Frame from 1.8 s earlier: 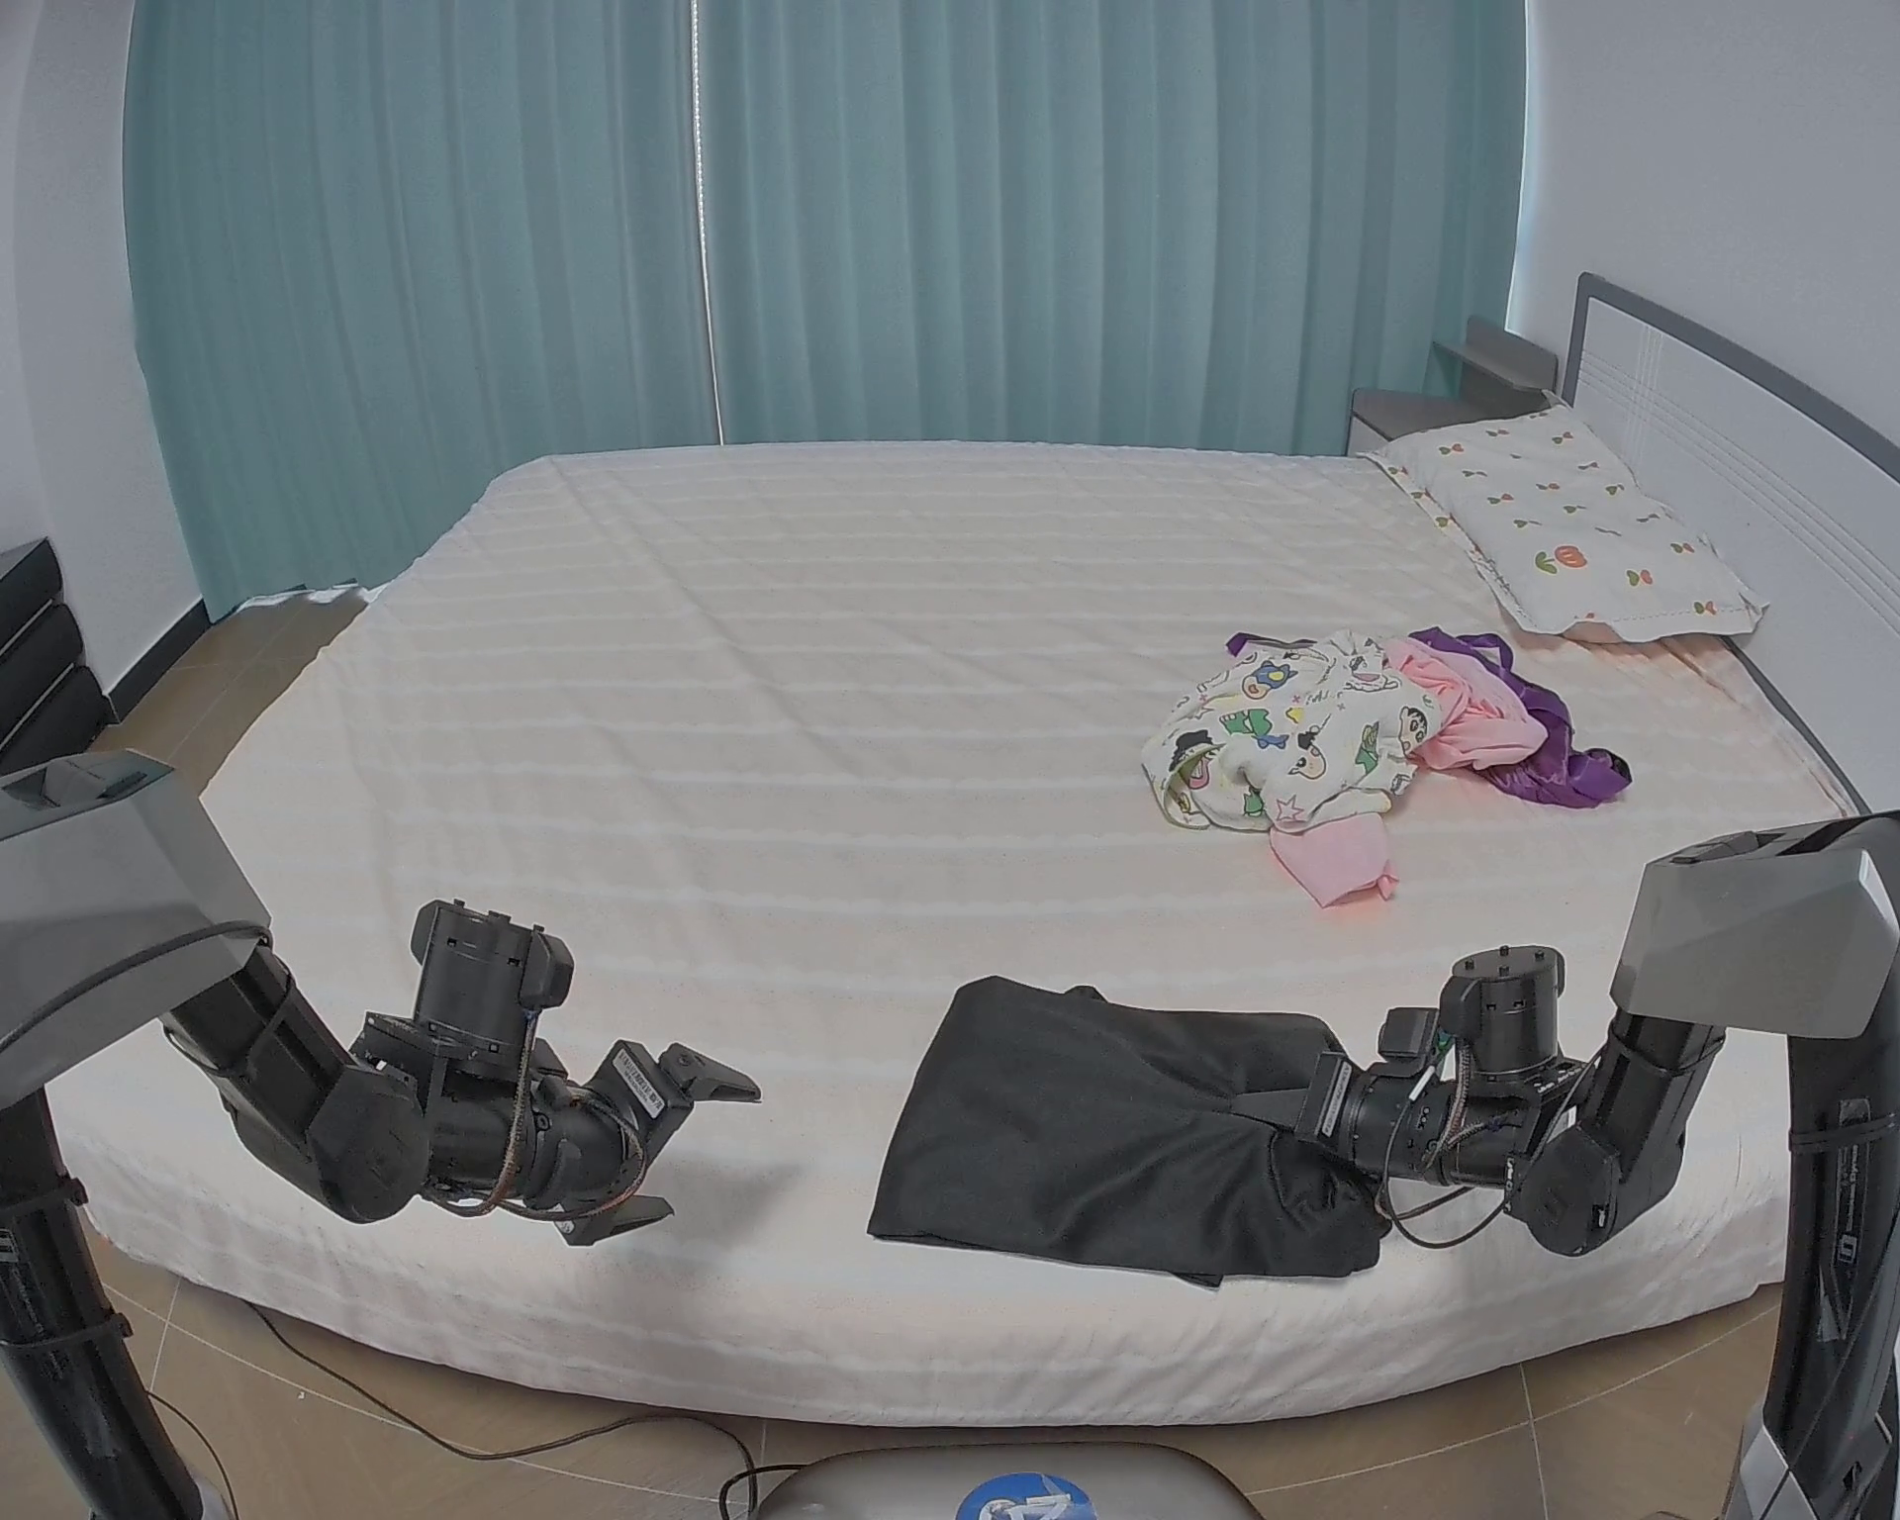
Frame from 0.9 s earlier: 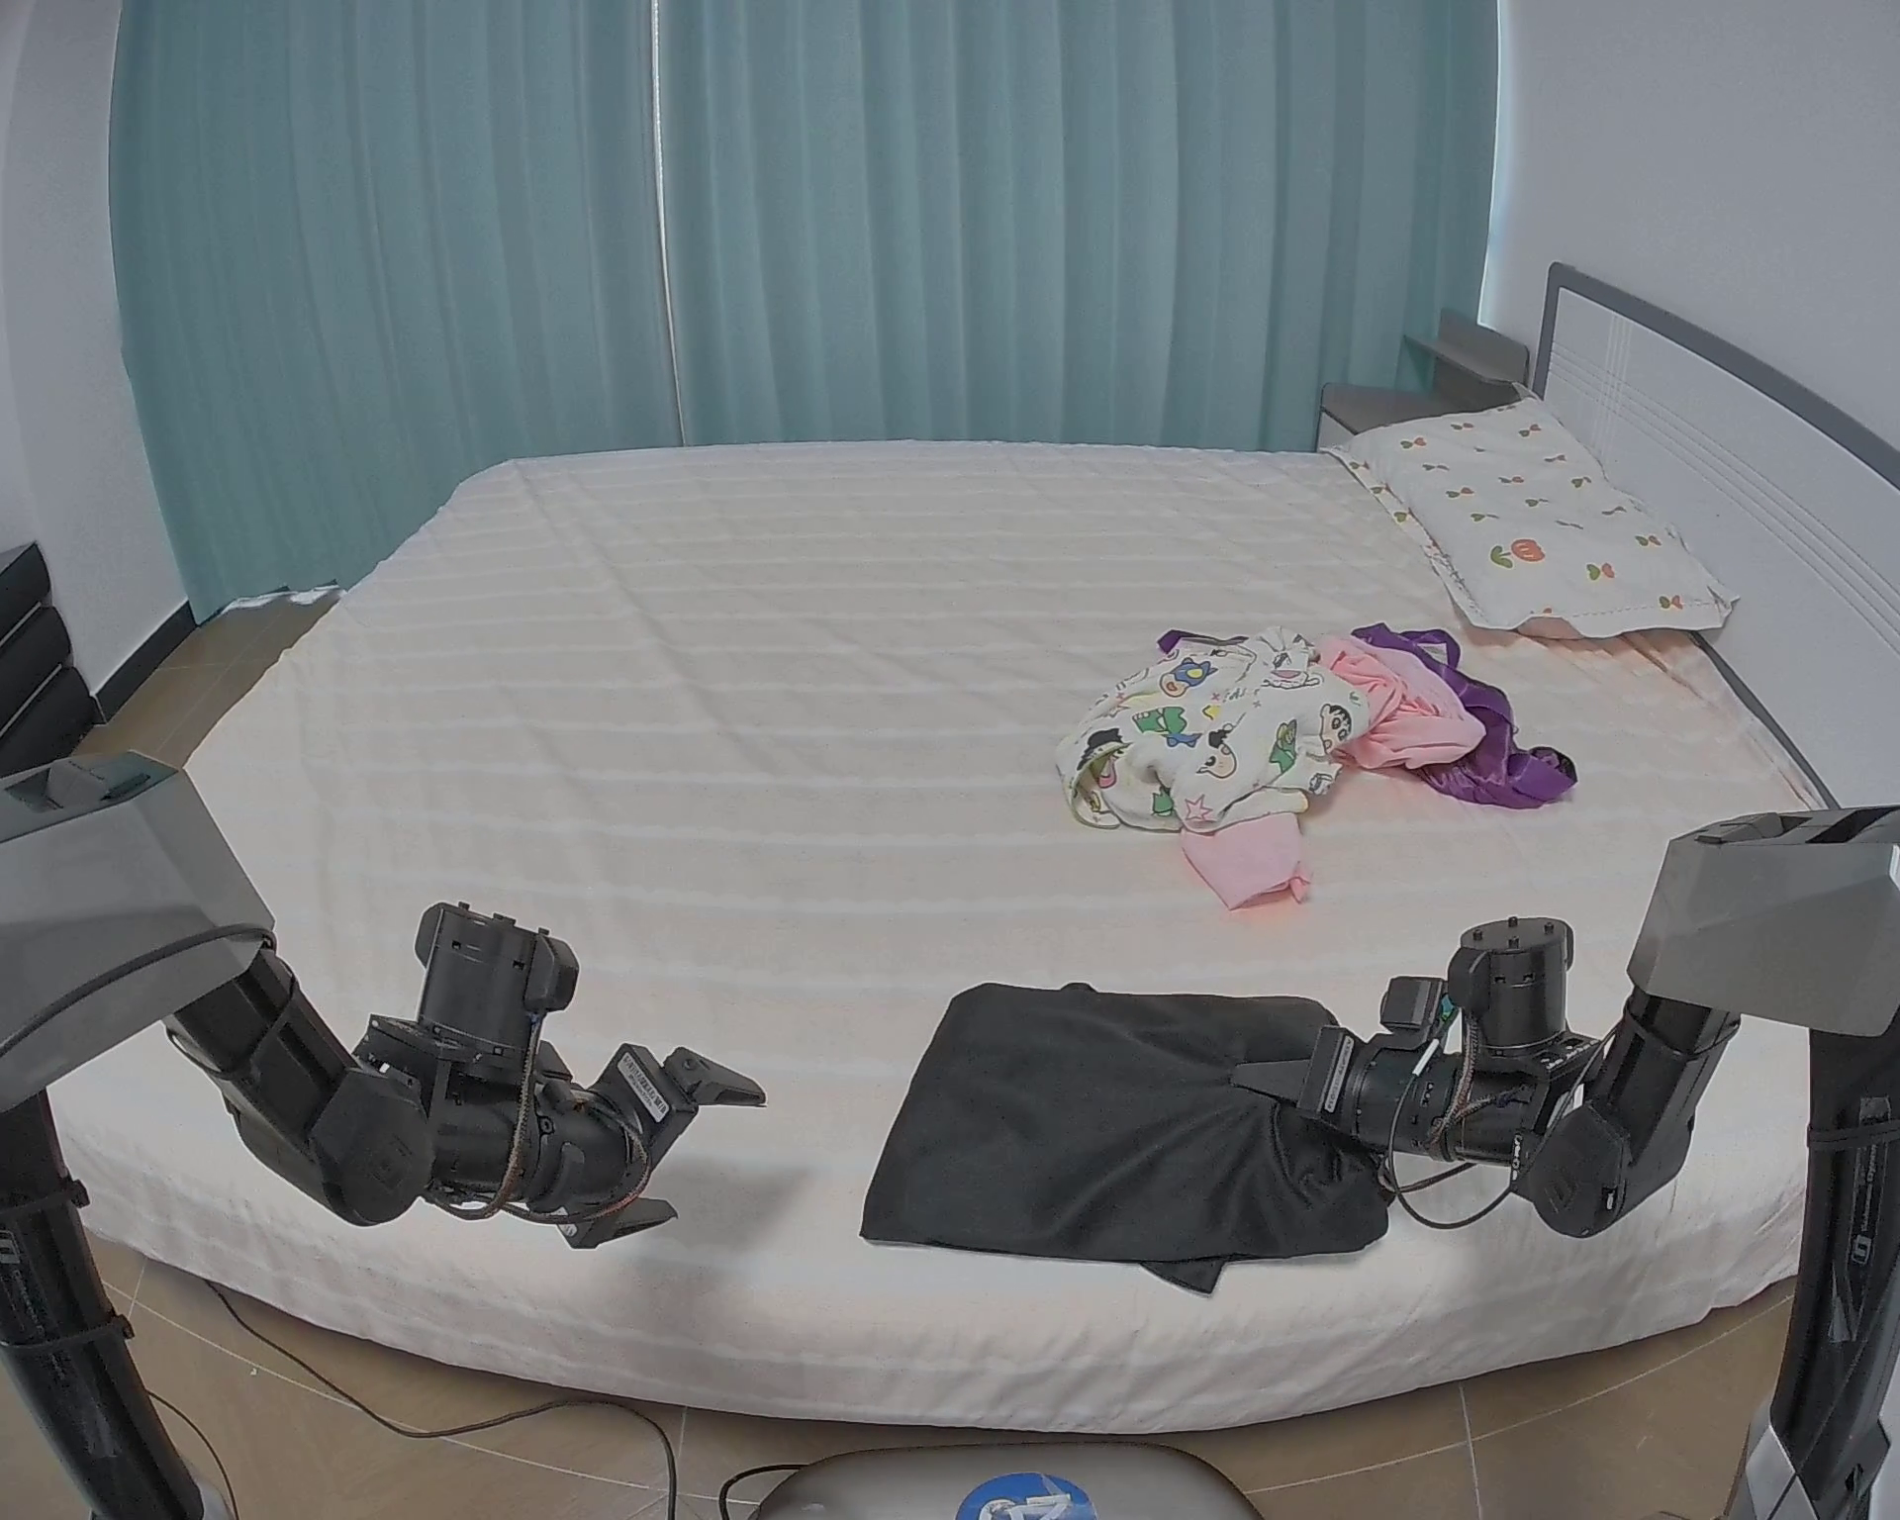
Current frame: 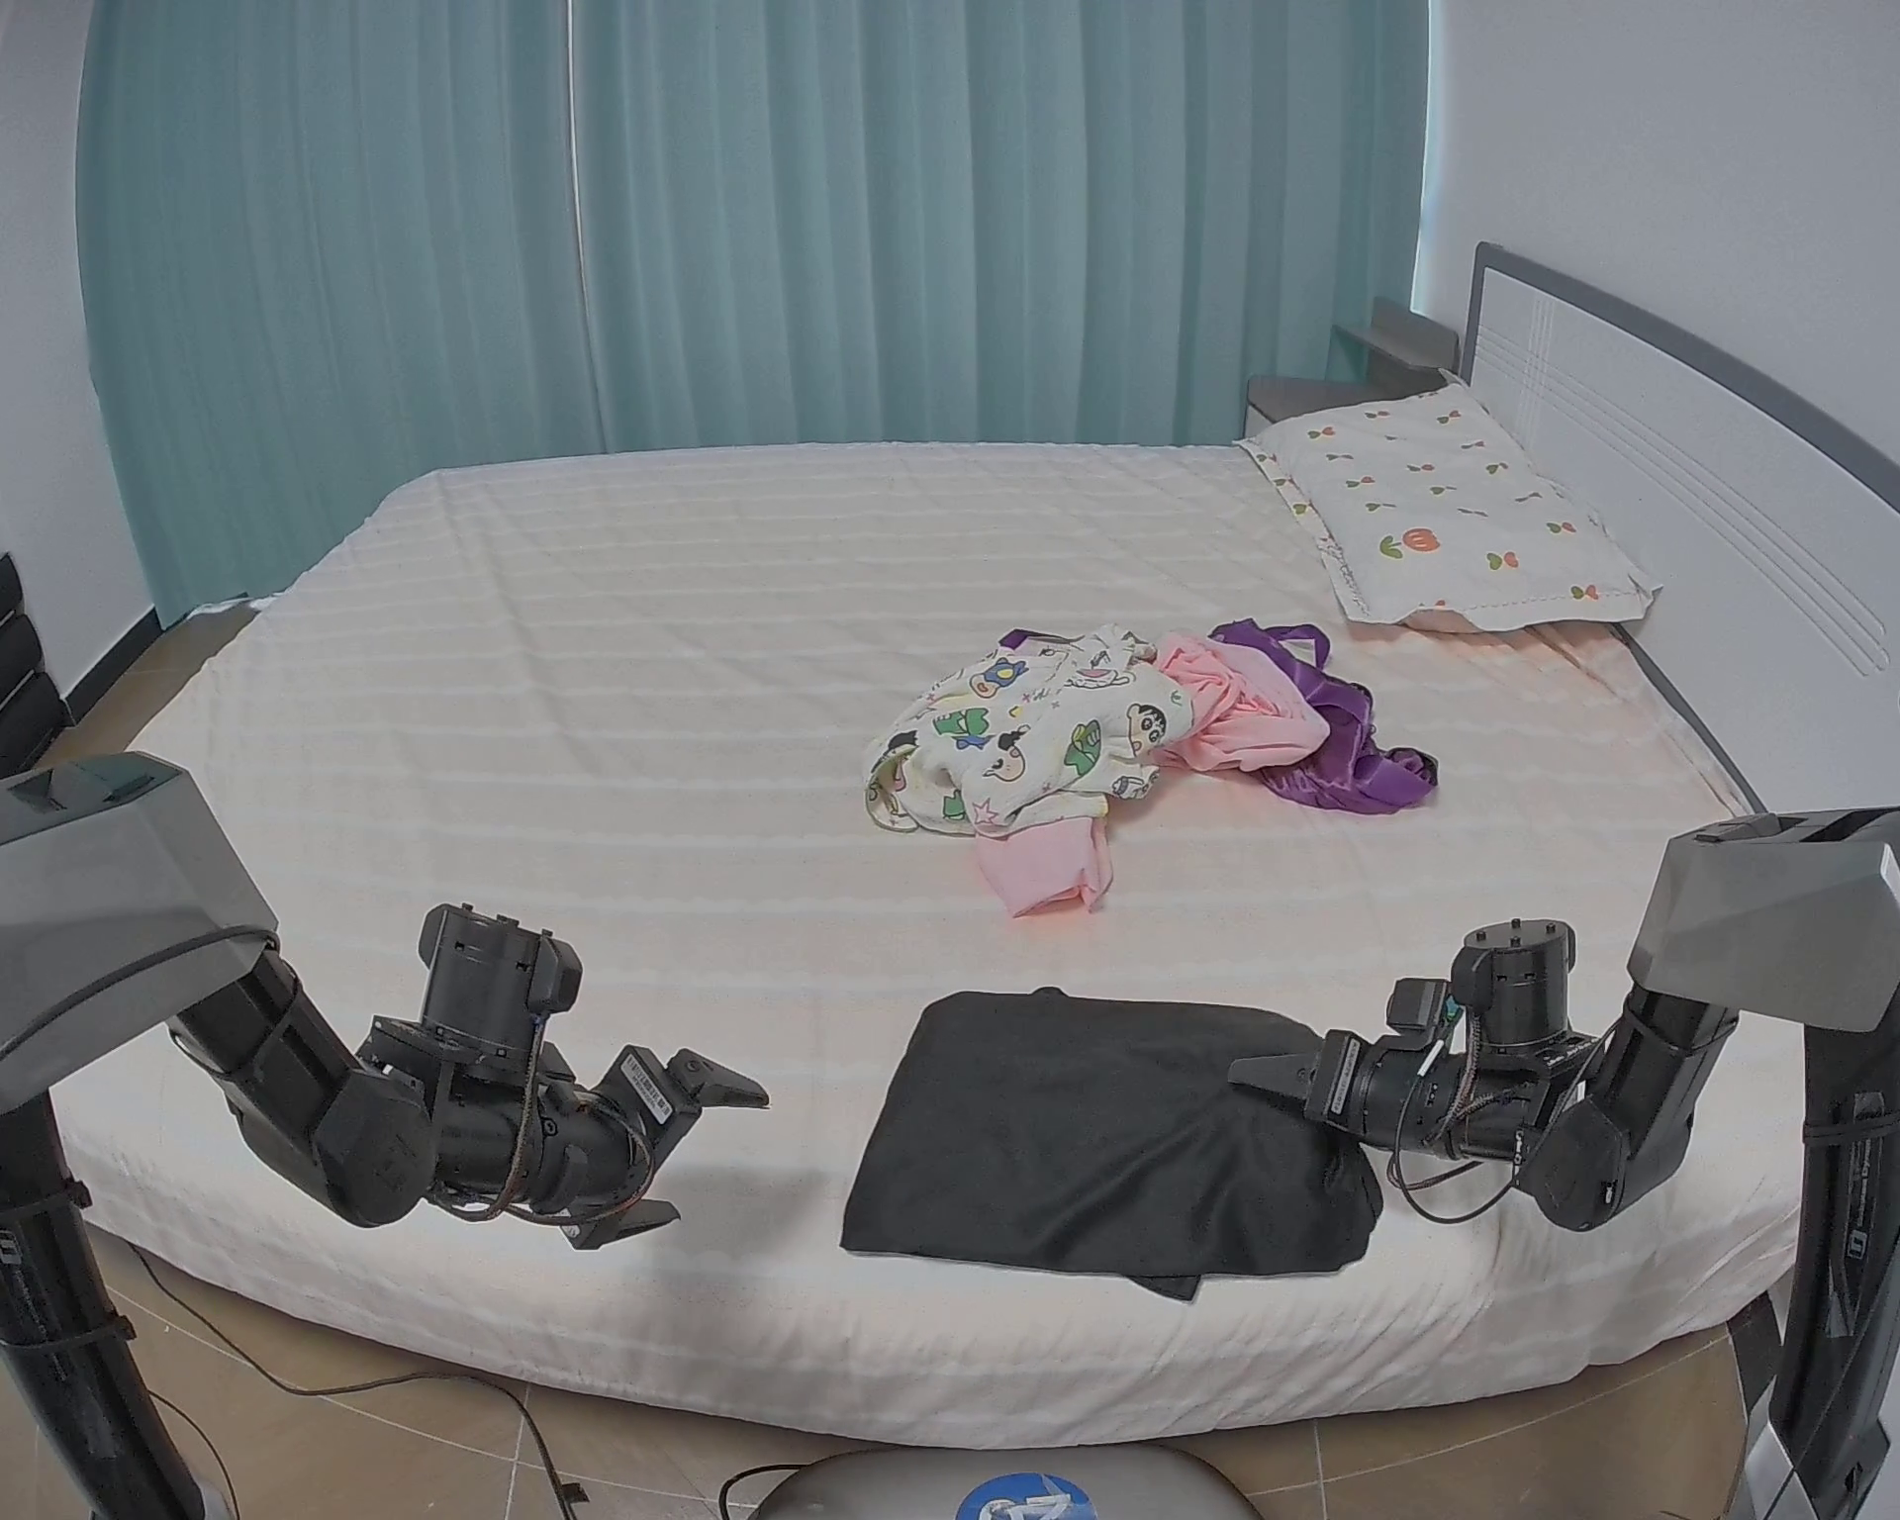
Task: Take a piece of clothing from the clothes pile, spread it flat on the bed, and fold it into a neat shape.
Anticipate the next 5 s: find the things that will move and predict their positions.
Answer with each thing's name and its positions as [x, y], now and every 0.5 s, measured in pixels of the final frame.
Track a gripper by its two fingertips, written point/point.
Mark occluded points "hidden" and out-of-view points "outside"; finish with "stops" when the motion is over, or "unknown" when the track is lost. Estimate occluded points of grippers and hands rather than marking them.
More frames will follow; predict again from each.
robot's left gripper: [676, 1207]/[762, 1097] [676, 1209]/[763, 1099] [676, 1210]/[762, 1100] [677, 1207]/[764, 1098] [677, 1207]/[764, 1099] [676, 1207]/[763, 1098] [676, 1209]/[763, 1100] [676, 1208]/[763, 1099] [677, 1206]/[763, 1097] [677, 1206]/[763, 1097] [661, 1166]/[747, 1050]
robot's right gripper: [1229, 1062]/[1281, 1086] [1295, 1055]/[1375, 1103] [1299, 1030]/[1371, 1097] [1335, 1045]/[1339, 1049] [1321, 1013]/[1388, 1072] [1340, 1140]/[1427, 1182] [1319, 1193]/[1406, 1225] [1305, 1208]/[1381, 1232] [1357, 1262]/[1362, 1263] [1362, 1272]/[1381, 1276] [1388, 1156]/[1471, 1190]

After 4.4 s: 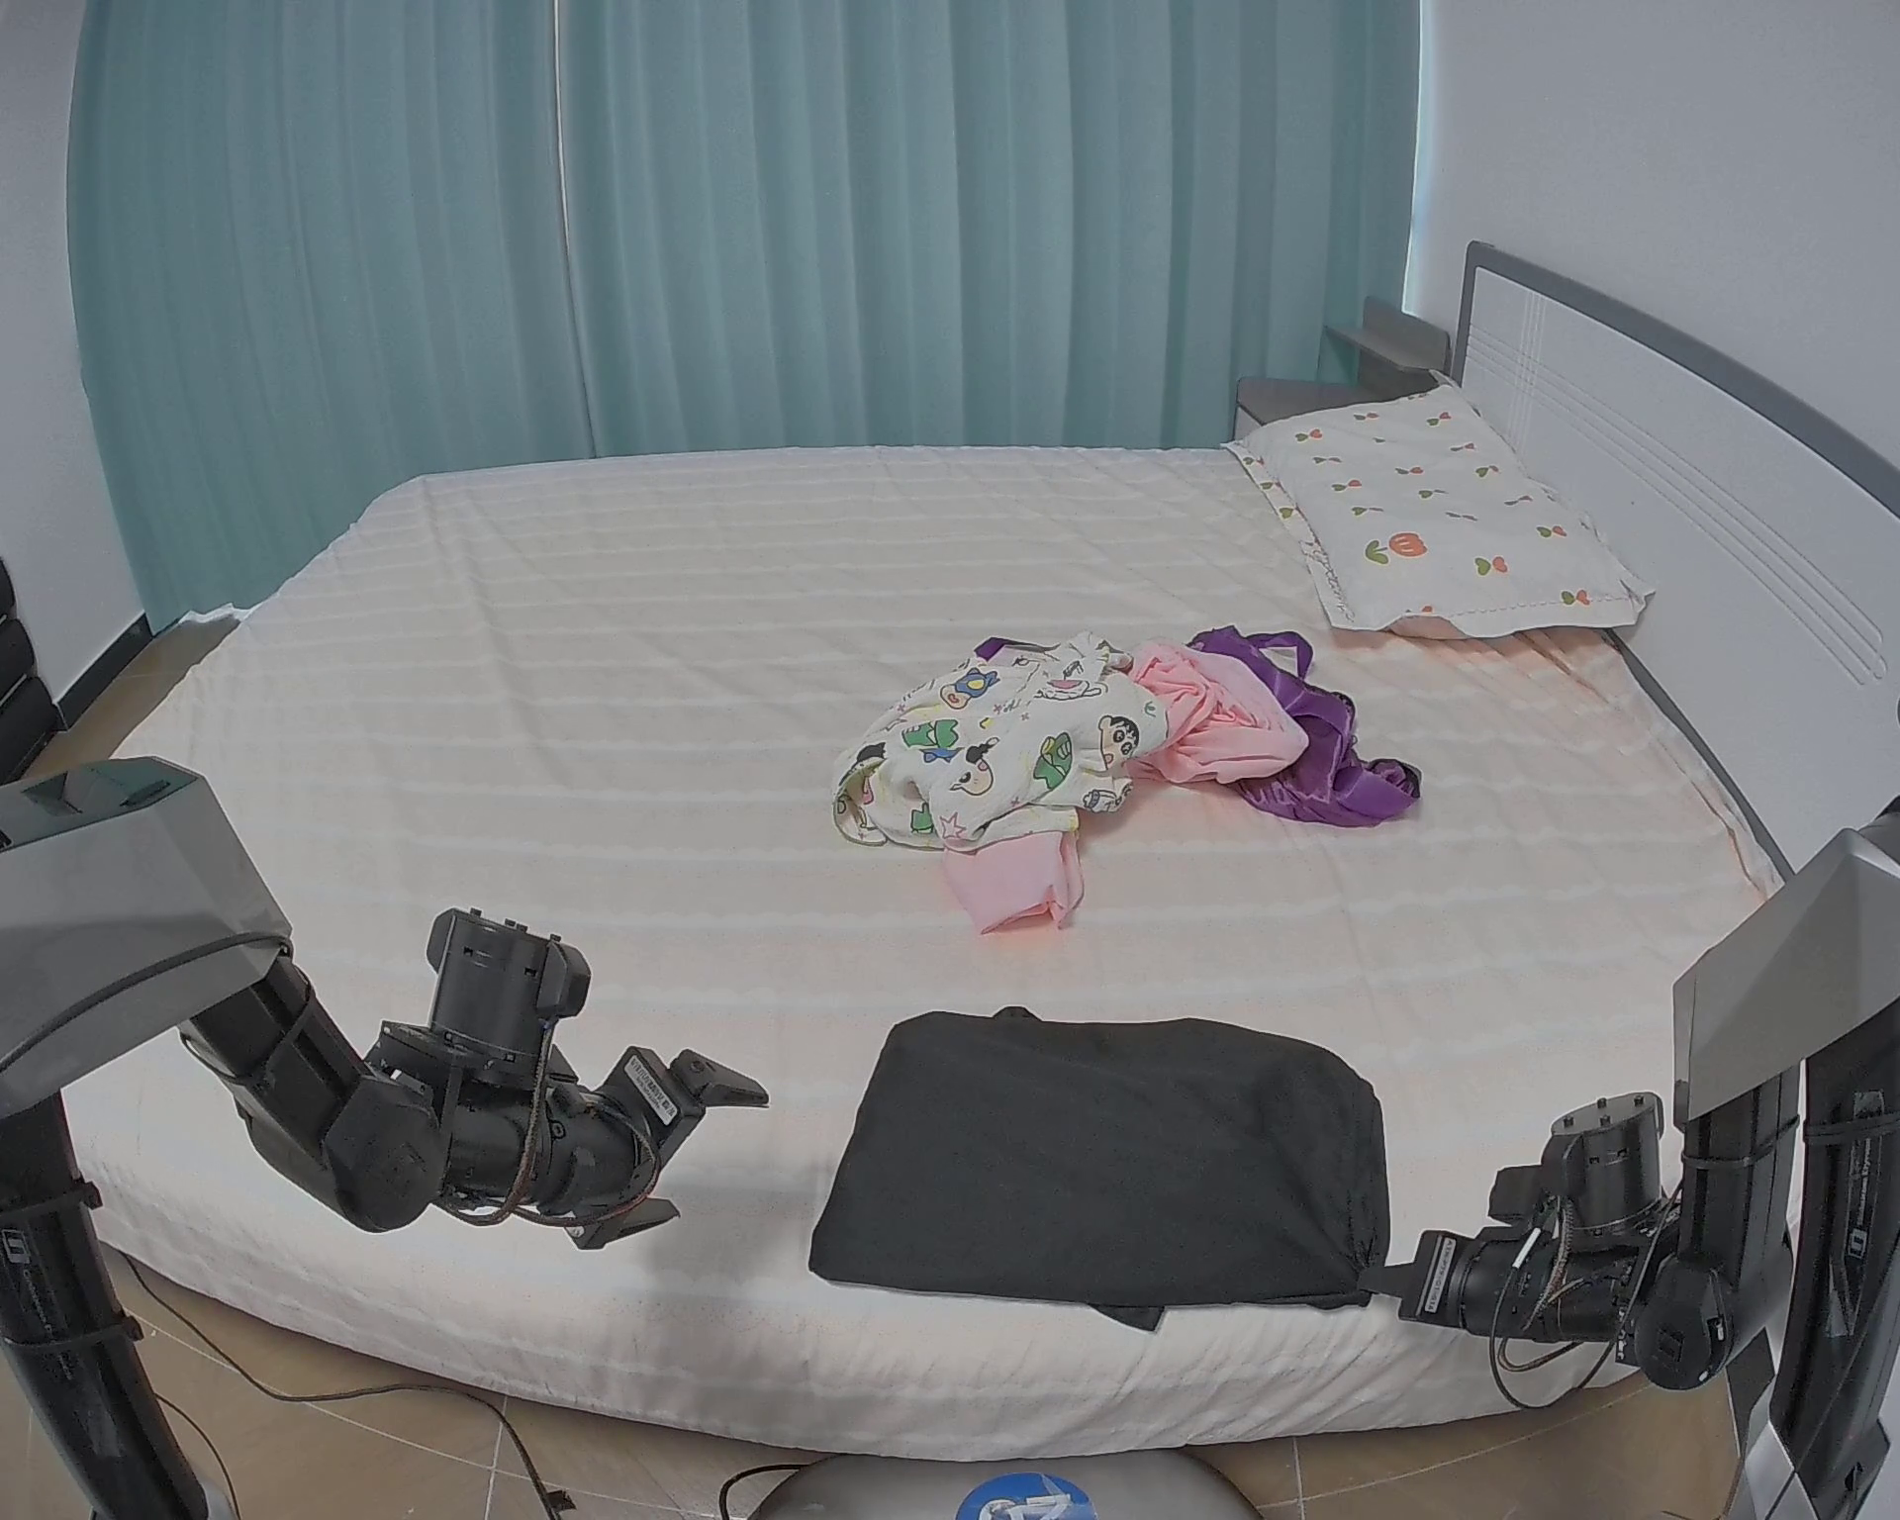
robot's left gripper: [677, 1206]/[763, 1097] [670, 1194]/[756, 1082] [522, 1006]/[615, 878] [181, 927]/[269, 819] outside outside outside/[6, 1170] [38, 1239]/[163, 1287] [82, 1255]/[223, 1337] stops
robot's right gripper: [1368, 1273]/[1374, 1275] [1366, 1188]/[1451, 1218] [1529, 1005]/[1597, 1050] [1667, 1090]/[1724, 1102] [1733, 1320]/[1797, 1224] [1735, 1341]/[1821, 1238] [1754, 1326]/[1857, 1215] [1764, 1305]/[1867, 1217] [1777, 1295]/[1884, 1199] [1788, 1277]/[1893, 1209] [1764, 1306]/[1867, 1219]

